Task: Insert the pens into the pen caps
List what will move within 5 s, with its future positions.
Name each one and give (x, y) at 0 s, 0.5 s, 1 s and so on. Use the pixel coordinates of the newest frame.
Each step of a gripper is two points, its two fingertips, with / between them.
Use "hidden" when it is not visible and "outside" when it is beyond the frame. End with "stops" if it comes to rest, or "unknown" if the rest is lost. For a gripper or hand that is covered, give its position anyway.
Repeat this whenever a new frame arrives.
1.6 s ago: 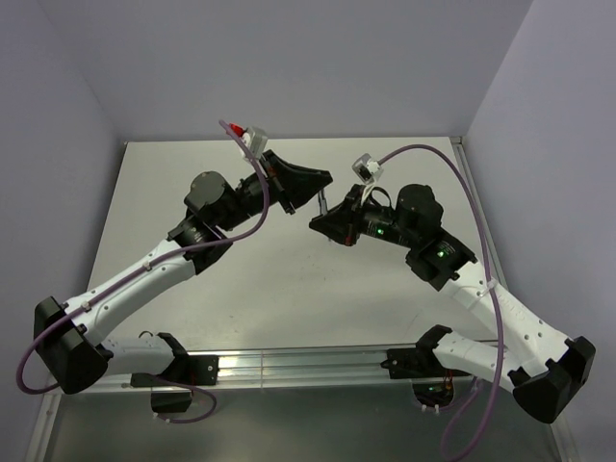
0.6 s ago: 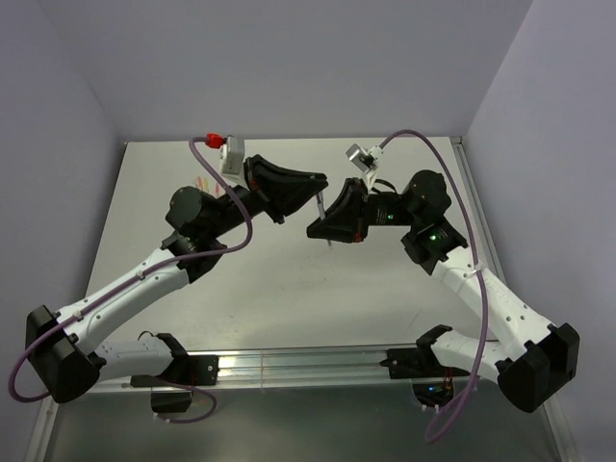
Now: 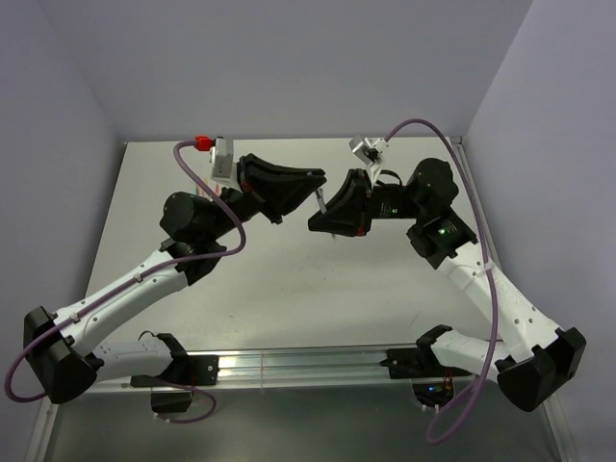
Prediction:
dark grey pen: (323, 205) (317, 198) (311, 191) (307, 195) (307, 205) (313, 209) (319, 210) stops
robot's left gripper: (328, 181)/(329, 182) (329, 177)/(329, 178) (328, 176)/(329, 176) (309, 173)/(310, 173) (308, 183)/(309, 183) (306, 188)/(312, 187) (298, 183)/(304, 182) (226, 174)/(237, 171) (208, 184)/(218, 182) (211, 179)/(220, 177) (211, 185)/(220, 183)
robot's right gripper: (308, 220)/(308, 218) (306, 218)/(307, 216) (317, 195)/(329, 186) (338, 176)/(366, 169) (340, 176)/(363, 172) (348, 176)/(351, 176) (341, 179)/(355, 176) (332, 184)/(349, 182) (329, 187)/(345, 185) stops

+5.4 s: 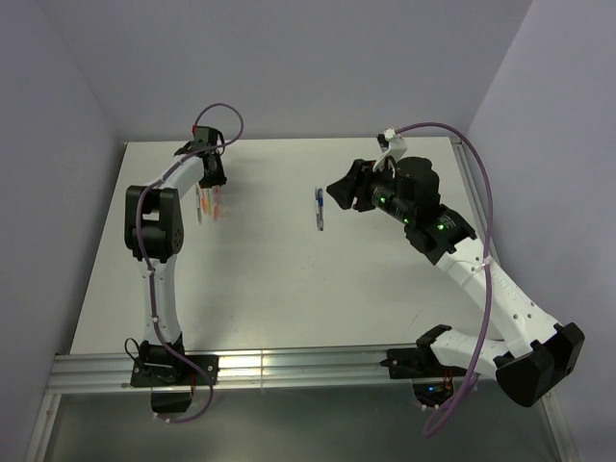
red pen: (217, 201) (217, 201) (217, 201) (217, 196) (231, 181) (267, 171) (289, 172) (306, 175) (313, 175) (318, 176) (320, 178)
robot's left gripper: (211, 187)/(219, 185) (214, 189)/(217, 188) (215, 188)/(216, 188) (216, 186)/(217, 186) (219, 160)/(221, 160) (267, 142)/(268, 141) (284, 145)/(286, 144) (308, 151)/(310, 150) (315, 149)/(316, 149) (316, 148)/(317, 147) (310, 153)/(320, 153)
robot's right gripper: (328, 188)/(344, 186) (328, 188)/(343, 186) (328, 188)/(343, 186) (327, 189)/(342, 187) (321, 192)/(334, 189) (302, 190)/(314, 185) (299, 182)/(310, 176) (297, 184)/(306, 178) (298, 186)/(304, 183) (300, 189)/(302, 189) (304, 194)/(305, 194)

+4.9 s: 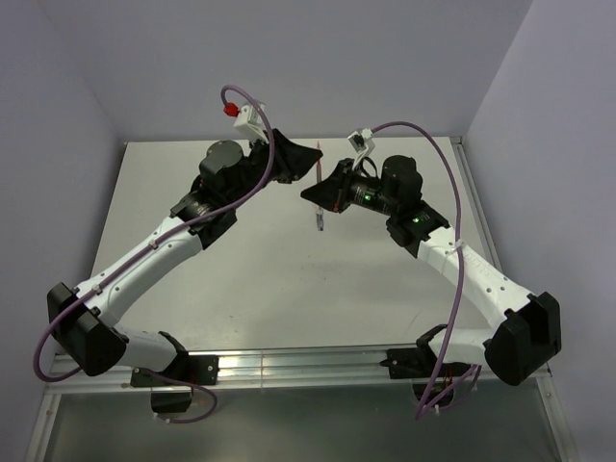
robot's left gripper: (313, 151)/(320, 151) (254, 138)/(267, 135) (233, 185)/(243, 182) (227, 209)/(235, 203) (228, 210)/(232, 202) (224, 213)/(228, 206) (222, 217)/(226, 208) (223, 220)/(226, 212) (223, 220)/(226, 213) (224, 220)/(227, 215) (229, 223)/(231, 221)

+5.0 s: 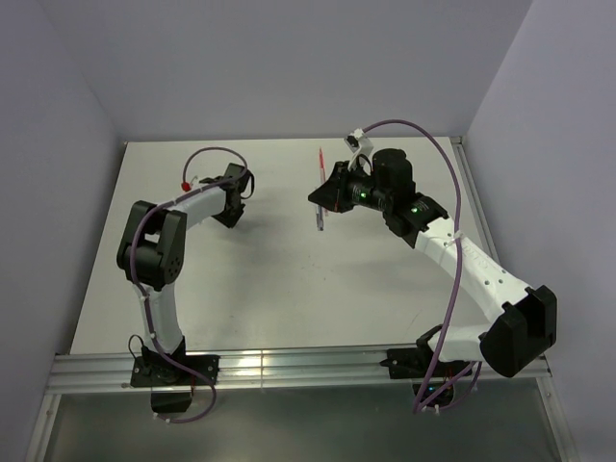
red pen: (323, 181) (323, 181) (323, 181) (323, 181) (323, 181) (323, 181) (323, 181) (323, 182) (322, 180) (317, 180) (310, 183)
clear pen cap: hidden hidden hidden hidden hidden hidden hidden hidden (271, 169) (280, 155) (285, 149)
robot's left gripper: (231, 225)/(232, 222) (244, 235)/(246, 233) (243, 236)/(249, 233) (239, 236)/(245, 232) (238, 236)/(243, 232) (239, 236)/(244, 233) (240, 237)/(245, 233) (243, 235)/(243, 235) (265, 195)/(265, 195) (279, 137)/(279, 137) (284, 146)/(284, 146)
robot's right gripper: (310, 196)/(311, 196) (310, 196)/(311, 196) (310, 196)/(311, 196) (310, 197)/(311, 196) (310, 197)/(311, 197) (310, 197)/(312, 197) (310, 197)/(312, 197) (310, 198)/(311, 197) (309, 197)/(311, 197) (300, 195)/(301, 195) (293, 201)/(294, 200)

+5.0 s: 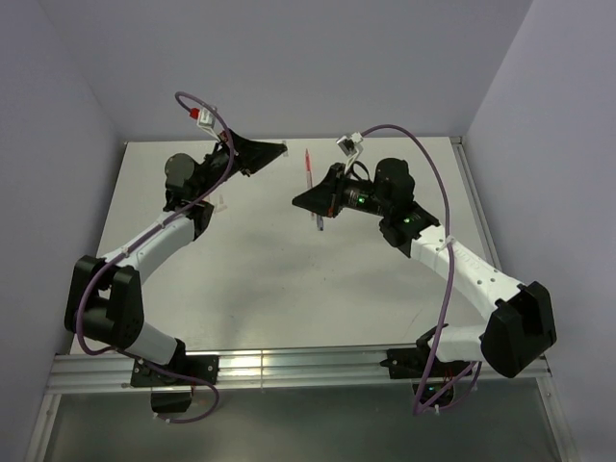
red pen: (310, 184) (300, 191) (297, 194) stops
robot's right gripper: (293, 201)/(293, 200) (283, 208)/(284, 207) (280, 213)/(281, 212) stops

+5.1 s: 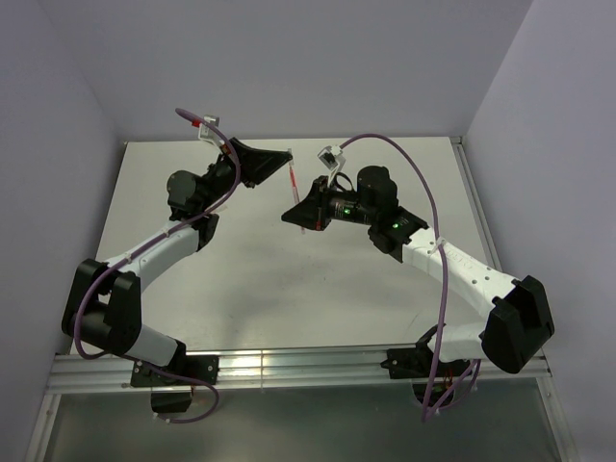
red pen: (296, 197) (298, 195) (301, 194) (305, 196) (310, 202) (316, 208) (318, 213) (318, 217) (320, 214) stops
clear pen cap: (291, 157) (291, 157) (296, 161) (299, 165) (305, 172) (310, 178) (312, 185) (314, 189) (315, 186) (319, 183) (322, 184)
robot's left gripper: (289, 154)/(289, 154) (290, 155)/(290, 155) (297, 159)/(297, 159) (300, 161)/(300, 161) (305, 168)/(305, 169) (311, 177)/(311, 177) (315, 188)/(315, 188) (315, 194)/(315, 194) (317, 189)/(317, 189) (321, 181)/(321, 182) (318, 189)/(319, 189)
robot's right gripper: (282, 216)/(283, 215) (285, 214)/(285, 213) (288, 211)/(289, 210) (290, 210)/(291, 209) (295, 216)/(295, 214) (299, 224)/(299, 222) (300, 234)/(300, 233) (301, 239)/(301, 237) (305, 231)/(306, 229) (311, 223)/(312, 222) (305, 232)/(306, 231)

